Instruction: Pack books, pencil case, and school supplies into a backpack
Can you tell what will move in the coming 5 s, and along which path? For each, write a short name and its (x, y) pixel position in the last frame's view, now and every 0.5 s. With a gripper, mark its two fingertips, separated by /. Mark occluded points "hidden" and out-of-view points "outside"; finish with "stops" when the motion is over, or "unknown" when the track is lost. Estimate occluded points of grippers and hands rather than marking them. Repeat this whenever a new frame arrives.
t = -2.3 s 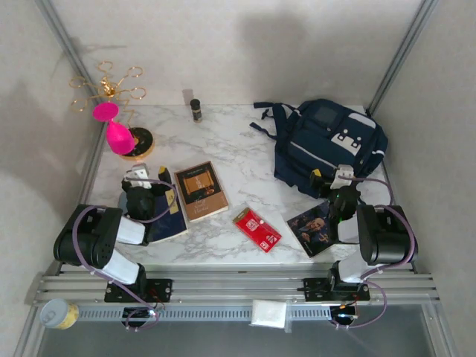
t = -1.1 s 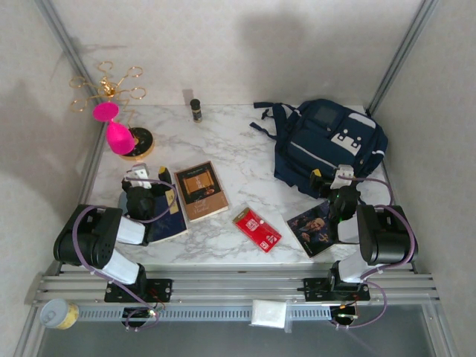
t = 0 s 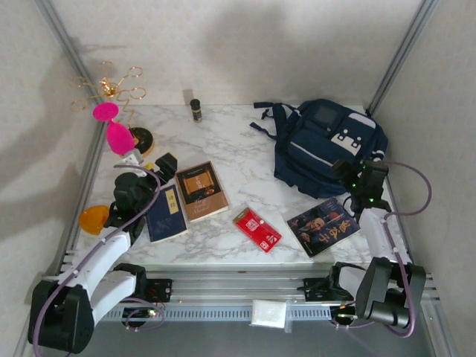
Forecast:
navy blue backpack: (329, 149) (329, 149) (329, 149) (319, 144) (300, 140) (261, 142) (249, 144) (248, 144) (249, 145) (252, 149) (252, 152)
left gripper: (150, 163)/(170, 154) (184, 182)/(204, 179) (206, 190)/(227, 189) (207, 185)/(227, 184) (206, 180)/(225, 179) (202, 177)/(220, 175) (216, 181)/(234, 178) (242, 187)/(256, 185) (252, 192)/(264, 192) (259, 201)/(271, 202) (264, 198)/(274, 201)
right gripper: (335, 164)/(354, 168) (341, 175)/(354, 177) (340, 169)/(347, 176) (325, 166)/(330, 171) (301, 164)/(305, 168) (262, 160)/(269, 169) (267, 157)/(280, 175) (284, 161)/(296, 181) (282, 159)/(290, 173) (283, 155)/(288, 161) (282, 161)/(286, 166)

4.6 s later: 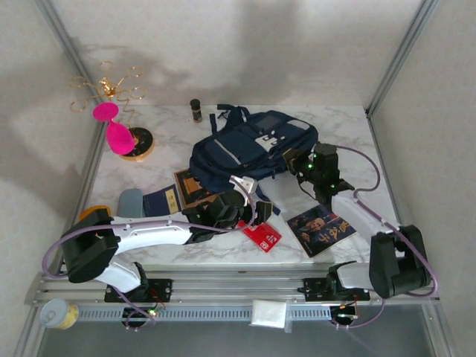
navy blue backpack: (252, 150) (252, 153) (251, 154) (254, 154) (257, 152) (264, 149) (265, 151) (266, 151) (279, 151) stops
left gripper: (260, 202)/(272, 205) (265, 197)/(275, 200) (266, 187)/(276, 188) (263, 184)/(271, 185) (260, 184)/(265, 185) (257, 189)/(262, 191) (265, 189)/(269, 191) (269, 188)/(272, 190) (264, 191)/(267, 193) stops
right gripper: (283, 155)/(287, 159) (282, 163)/(286, 167) (281, 164)/(285, 169) (284, 161)/(288, 166) (289, 157)/(293, 162) (296, 153)/(300, 159) (282, 165)/(289, 179) (275, 173)/(282, 184) (296, 165)/(300, 169) (293, 169)/(305, 184) (282, 187)/(292, 203)

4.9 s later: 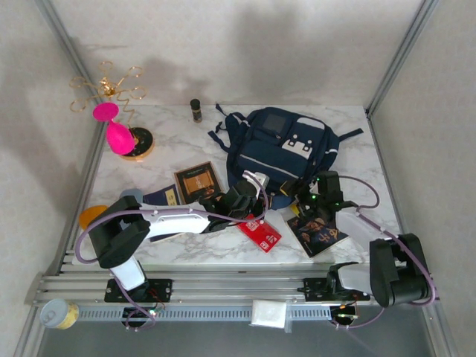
navy blue backpack: (280, 154) (280, 152) (279, 152) (279, 154) (279, 154) (279, 154) (277, 153) (274, 152) (268, 151) stops
left gripper: (268, 194)/(271, 196) (262, 191)/(266, 194) (256, 190)/(260, 192) (254, 191)/(258, 193) (255, 191)/(258, 193) (253, 188)/(257, 190) (244, 178)/(247, 181) (225, 159)/(228, 162) (211, 148)/(216, 152) (211, 156)/(221, 159) (241, 190)/(252, 193)
right gripper: (280, 188)/(292, 207) (288, 181)/(294, 190) (293, 174)/(303, 185) (282, 179)/(297, 197) (272, 185)/(283, 201) (276, 184)/(283, 194) (285, 179)/(290, 185) (291, 172)/(294, 176) (282, 172)/(286, 176) (275, 169)/(286, 178) (300, 186)/(309, 198)

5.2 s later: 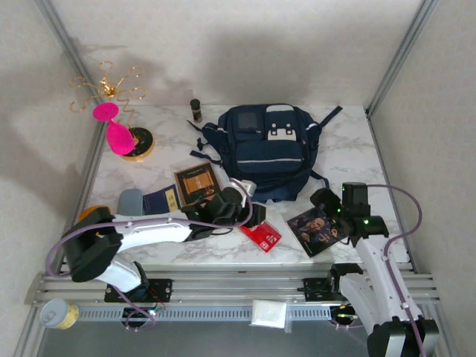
dark book with portrait cover: (324, 227) (324, 227) (323, 227) (321, 225) (318, 222) (314, 219) (311, 216) (313, 214) (325, 203) (298, 183) (271, 162)
left gripper: (256, 206)/(266, 209) (279, 215)/(287, 220) (282, 213)/(289, 220) (284, 210)/(289, 217) (288, 206)/(293, 213) (292, 203)/(295, 210) (292, 204)/(296, 210) (293, 202)/(296, 209) (295, 193)/(297, 204) (277, 181)/(276, 192) (259, 170)/(255, 180)
right gripper: (312, 196)/(320, 208) (331, 207)/(339, 225) (332, 209)/(343, 231) (330, 207)/(344, 232) (327, 206)/(338, 231) (323, 206)/(333, 228) (319, 206)/(328, 220) (325, 209)/(330, 216) (333, 196)/(338, 201) (310, 175)/(315, 180) (287, 155)/(292, 160)

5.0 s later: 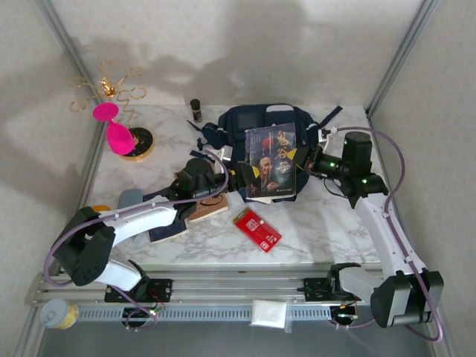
dark book with portrait cover: (271, 162) (274, 164) (277, 165) (281, 160) (289, 155) (330, 156) (339, 159) (337, 160) (335, 163) stops
left gripper: (259, 170)/(255, 180) (263, 171)/(260, 178) (266, 171)/(264, 176) (270, 167)/(268, 173) (271, 165)/(266, 179) (279, 176)/(266, 189) (282, 184)/(265, 192) (282, 185)/(267, 191) (278, 181)/(271, 187) (275, 176)/(270, 181) (274, 174)/(270, 178)
right gripper: (287, 155)/(292, 160) (289, 160)/(297, 172) (290, 165)/(303, 184) (289, 168)/(296, 177) (297, 167)/(300, 171) (332, 167)/(336, 172) (341, 169)/(345, 173) (339, 170)/(343, 174) (338, 172)/(341, 176) stops

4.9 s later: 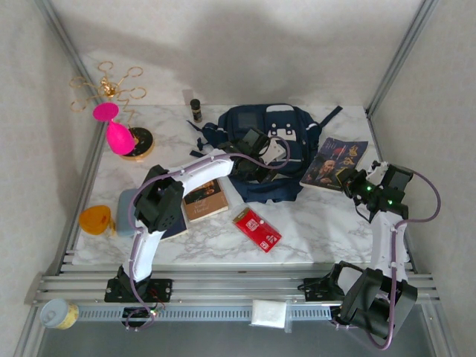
dark book with portrait cover: (334, 164) (334, 167) (323, 173) (294, 183) (281, 174) (273, 160) (270, 153) (267, 148) (266, 146) hidden hidden
left gripper: (274, 174)/(270, 178) (274, 174)/(270, 177) (277, 167)/(274, 171) (286, 151)/(283, 155) (286, 148)/(283, 152) (283, 148)/(280, 152) (283, 148)/(280, 152) (283, 148)/(280, 152) (280, 148)/(277, 154) (260, 160)/(256, 172) (205, 183)/(206, 195)
right gripper: (336, 174)/(340, 178) (337, 176)/(340, 180) (326, 181)/(330, 185) (299, 190)/(303, 194) (290, 182)/(294, 187) (286, 170)/(290, 175) (285, 164)/(289, 170) (285, 159)/(289, 166) (286, 160)/(292, 169) (291, 165)/(298, 177) (228, 193)/(233, 204)

